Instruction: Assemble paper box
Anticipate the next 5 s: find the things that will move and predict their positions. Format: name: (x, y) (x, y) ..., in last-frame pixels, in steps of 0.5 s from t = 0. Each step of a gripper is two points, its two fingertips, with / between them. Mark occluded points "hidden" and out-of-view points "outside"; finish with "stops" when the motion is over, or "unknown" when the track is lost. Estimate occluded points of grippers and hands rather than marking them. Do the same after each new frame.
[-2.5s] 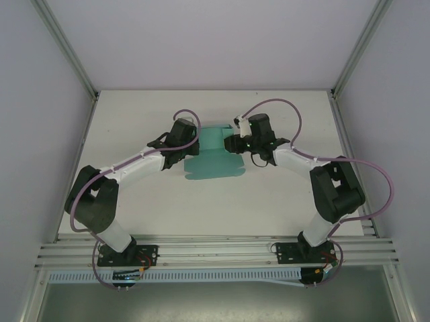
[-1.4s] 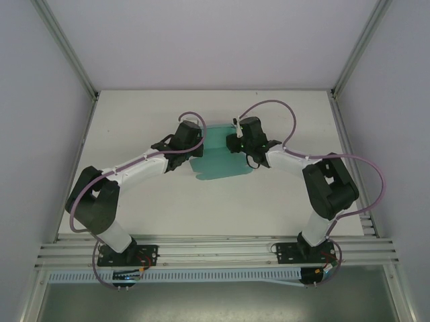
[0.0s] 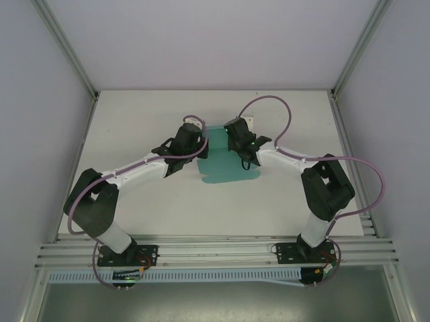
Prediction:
robot's right gripper: (241, 136)/(243, 136) (239, 134)/(240, 133) (240, 130)/(241, 129) (237, 134)/(246, 131) (230, 141)/(246, 135) (238, 141)/(252, 137) (239, 140)/(241, 139) (241, 136)/(242, 136) (248, 136)/(249, 135) (248, 134)/(254, 133) (229, 132)/(246, 127)

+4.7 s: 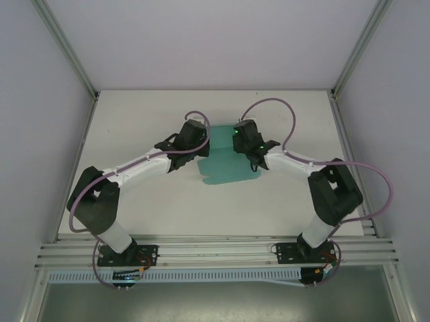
robot's right gripper: (240, 137)/(252, 135) (233, 132)/(250, 128) (240, 139)/(248, 138) (243, 140)/(243, 140) (244, 141)/(244, 141) (246, 140)/(246, 140) stops

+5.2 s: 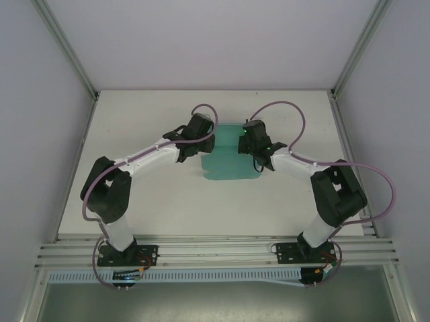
teal paper box: (231, 152) (234, 158) (241, 170) (242, 173) (238, 169) (238, 169) (235, 163) (233, 155) (229, 157) stops
robot's left gripper: (201, 136)/(211, 137) (195, 134)/(218, 137) (160, 143)/(182, 139) (152, 154)/(174, 148) (152, 154)/(173, 148) (155, 155)/(177, 149) (158, 150)/(179, 145) (161, 145)/(183, 143) (177, 144)/(196, 148) (192, 143)/(205, 152) (204, 149)/(206, 151)
robot's right gripper: (248, 138)/(248, 138) (249, 139)/(250, 139) (245, 153)/(245, 152) (231, 156)/(230, 154) (230, 157)/(227, 144) (240, 137)/(265, 124) (250, 151)/(250, 151) (238, 136)/(238, 136) (231, 142)/(229, 135) (249, 142)/(248, 130) (248, 141)/(248, 140)

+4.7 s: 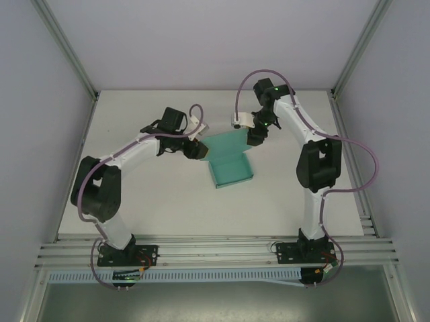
teal paper box: (228, 158) (226, 154) (223, 145) (220, 140) (221, 145) (219, 149) (218, 159) (214, 166) (210, 169) stops
robot's left gripper: (202, 143)/(208, 149) (204, 149)/(204, 149) (203, 132)/(203, 132) (204, 128)/(204, 128) (206, 134)/(206, 134) (206, 143)/(206, 143) (201, 155)/(209, 155) (185, 159)/(205, 158) (173, 150)/(193, 143) (183, 168)/(199, 160) (191, 168)/(201, 162)
robot's right gripper: (249, 142)/(248, 132) (247, 141)/(247, 140) (241, 126)/(241, 125) (237, 130)/(237, 130) (236, 137)/(237, 137) (238, 143)/(238, 143) (235, 151)/(236, 151) (232, 157)/(233, 157) (229, 163)/(229, 163) (228, 164)/(229, 164) (229, 179)/(239, 173)

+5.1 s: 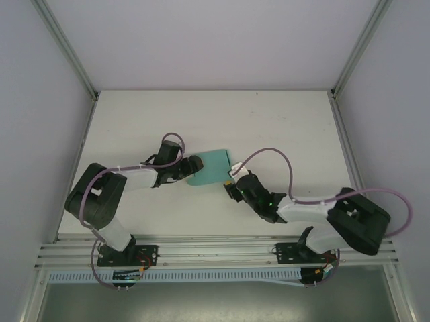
teal paper box: (211, 167) (212, 165) (210, 166) (209, 166) (209, 166) (209, 167) (207, 166) (209, 161) (228, 148) (239, 141) (238, 140)
robot's left gripper: (192, 168)/(202, 162) (196, 163)/(202, 160) (194, 164)/(197, 161) (195, 165)/(197, 163) (193, 163)/(195, 162) (193, 165)/(194, 163) (192, 165)/(194, 164) (187, 157)/(198, 151) (206, 114)/(223, 132) (225, 122)/(227, 149) (223, 126)/(225, 151)
robot's right gripper: (229, 180)/(240, 172) (242, 162)/(264, 158) (227, 158)/(246, 159) (217, 162)/(229, 167) (217, 159)/(228, 164) (221, 164)/(232, 170) (216, 159)/(223, 164) (217, 156)/(221, 159) (240, 141)/(243, 147) (250, 137)/(252, 145) (251, 136)/(252, 144)

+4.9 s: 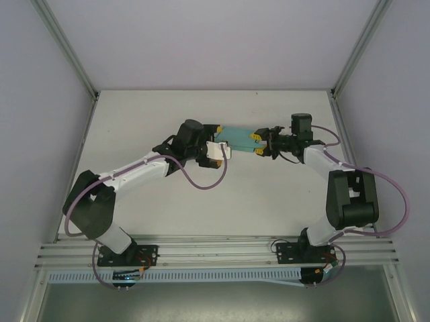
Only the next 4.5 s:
teal paper box: (239, 140) (238, 141) (238, 142) (238, 144) (233, 155) (228, 162) stops
robot's left gripper: (222, 129)/(223, 155) (226, 125)/(227, 149) (225, 129)/(225, 145) (224, 137)/(224, 147) (222, 148)/(222, 158) (219, 156)/(219, 165) stops
robot's right gripper: (251, 136)/(253, 144) (249, 137)/(250, 145) (248, 139)/(250, 147) (245, 135)/(251, 156) (273, 130)/(292, 138) (255, 143)/(268, 139) (244, 151)/(251, 147) (249, 150)/(249, 150) stops

